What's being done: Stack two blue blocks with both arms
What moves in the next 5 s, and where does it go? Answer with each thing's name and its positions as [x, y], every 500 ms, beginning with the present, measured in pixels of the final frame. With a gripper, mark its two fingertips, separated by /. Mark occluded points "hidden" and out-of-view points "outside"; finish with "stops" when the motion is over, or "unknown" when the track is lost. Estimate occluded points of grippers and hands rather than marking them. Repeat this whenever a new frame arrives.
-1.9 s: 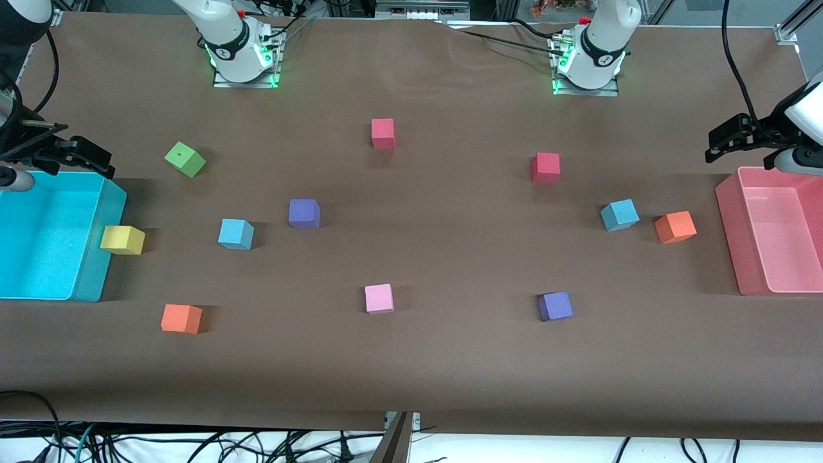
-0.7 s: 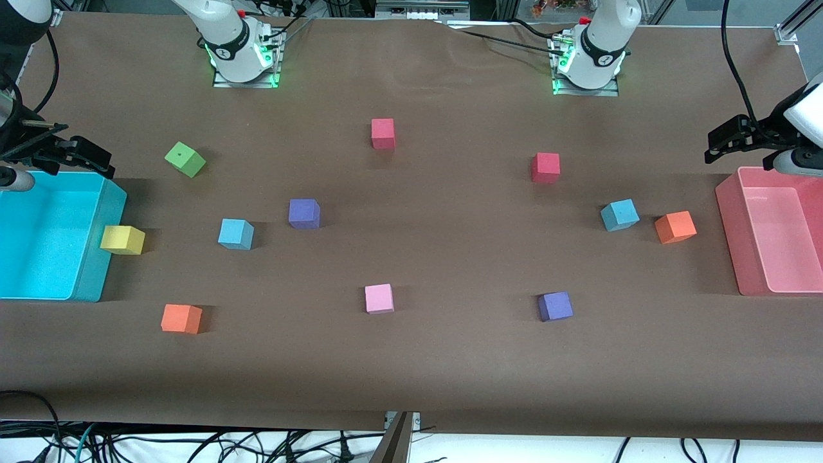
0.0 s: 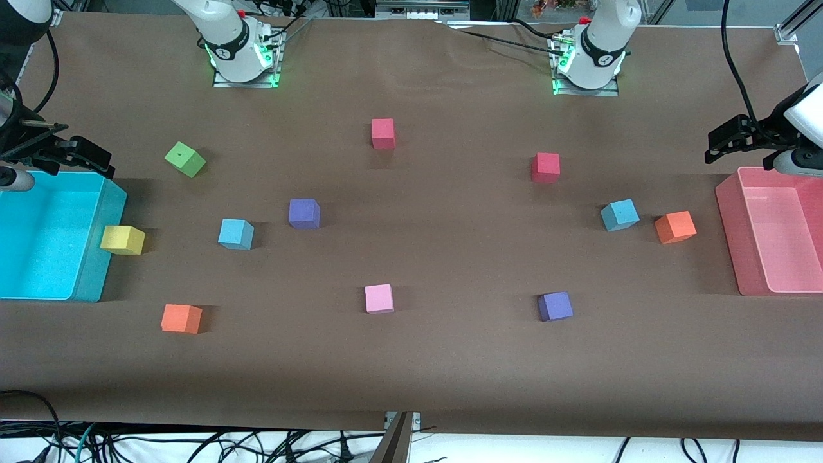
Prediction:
robot's right gripper: [61, 171]/[111, 175] [61, 171]/[111, 175] [61, 171]/[111, 175] [61, 171]/[111, 175] [61, 171]/[111, 175] [78, 184]/[127, 187] [148, 218]/[190, 217] [199, 240]/[237, 241] [212, 239]/[246, 240] [216, 236]/[249, 238] [224, 240]/[251, 241]

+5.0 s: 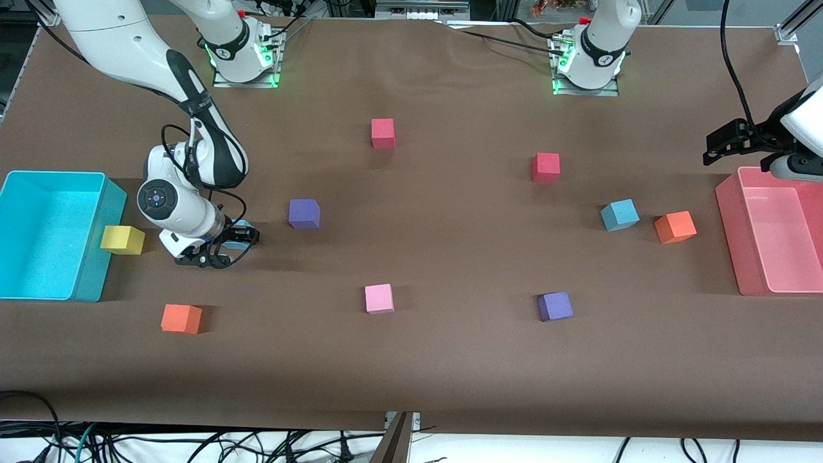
light blue block: [235, 234] [234, 236] [253, 236] [300, 232] hidden hidden hidden hidden hidden hidden [426, 213]
robot's left gripper: [707, 160]/[760, 165] [707, 160]/[760, 165] [708, 160]/[761, 165] [709, 159]/[762, 164] [708, 158]/[761, 163] [708, 158]/[761, 163] [708, 158]/[761, 163] [705, 159]/[758, 164] [697, 164]/[749, 170] [683, 194]/[731, 199] [660, 200]/[704, 204]
robot's right gripper: [222, 239]/[252, 241] [227, 243]/[247, 244] [227, 245]/[249, 245] [308, 236]/[331, 235] [381, 226]/[402, 225] [412, 216]/[432, 216] [414, 215]/[434, 216] [411, 216]/[438, 218] [408, 218]/[441, 220] [407, 226]/[442, 227] [387, 223]/[421, 206]

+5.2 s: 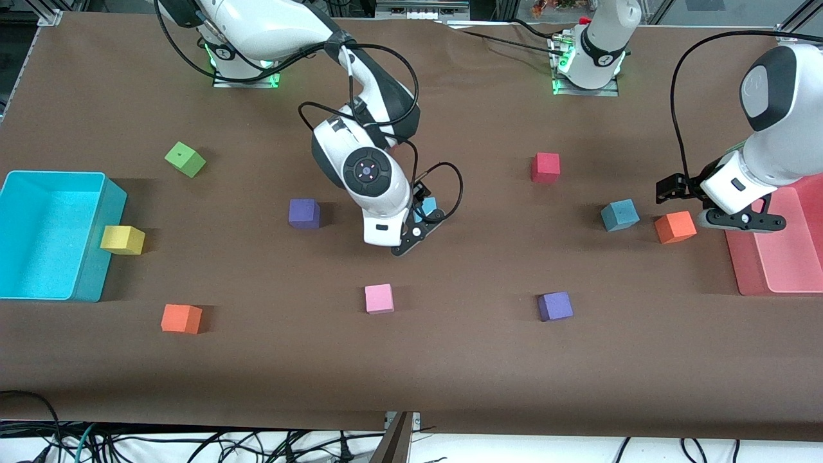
light blue block: [620, 215] [620, 215] [620, 215] [620, 215] [621, 217] [614, 216] [550, 201] [451, 193] [426, 202] stops
robot's left gripper: [660, 199]/[703, 203] [646, 203]/[685, 207] [624, 210]/[658, 209] [609, 218]/[642, 215] [609, 217]/[633, 215] [620, 218]/[640, 217] [527, 193]/[549, 195] [432, 184]/[452, 182] [419, 192]/[438, 188] stops
robot's right gripper: [387, 228]/[417, 204] [394, 232]/[416, 201] [386, 225]/[399, 192] stops

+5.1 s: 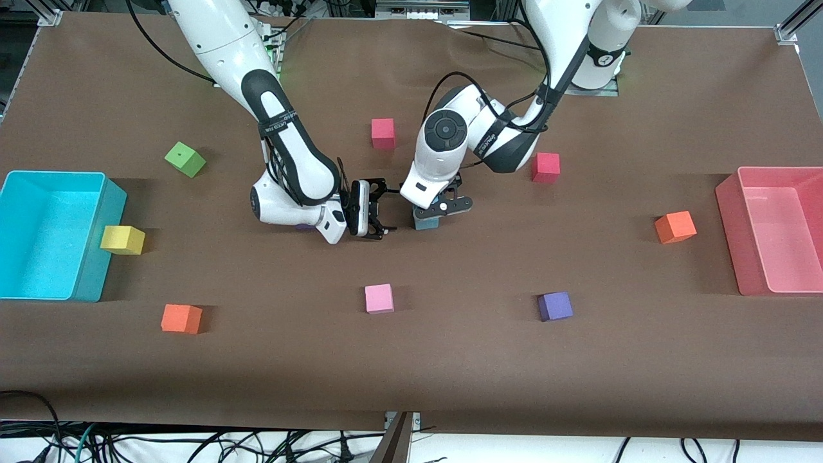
robot's left gripper: [417, 198]/[436, 194] [416, 203]/[435, 199] [418, 206]/[437, 202] [415, 206]/[434, 202] [405, 208]/[439, 201] [426, 213]/[462, 204] [565, 182]/[609, 179] [655, 151]/[702, 151] [665, 152]/[713, 152] [670, 171]/[719, 170] [675, 181]/[725, 179]
robot's right gripper: [395, 226]/[397, 193] [395, 226]/[397, 193] [395, 226]/[397, 193] [395, 226]/[397, 193] [395, 226]/[397, 193] [395, 227]/[396, 193] [375, 220]/[373, 186] [319, 198]/[315, 162] [252, 187]/[258, 149] [211, 177]/[237, 145] [179, 188]/[222, 174]

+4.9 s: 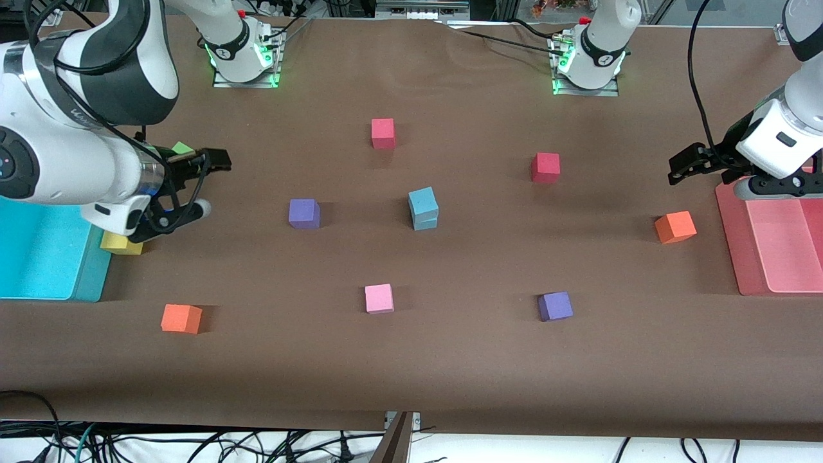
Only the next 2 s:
robot's right gripper: [185, 182]/[226, 165] [114, 193]/[163, 185] [74, 186]/[122, 184] [66, 155]/[115, 158] [56, 145]/[106, 150]

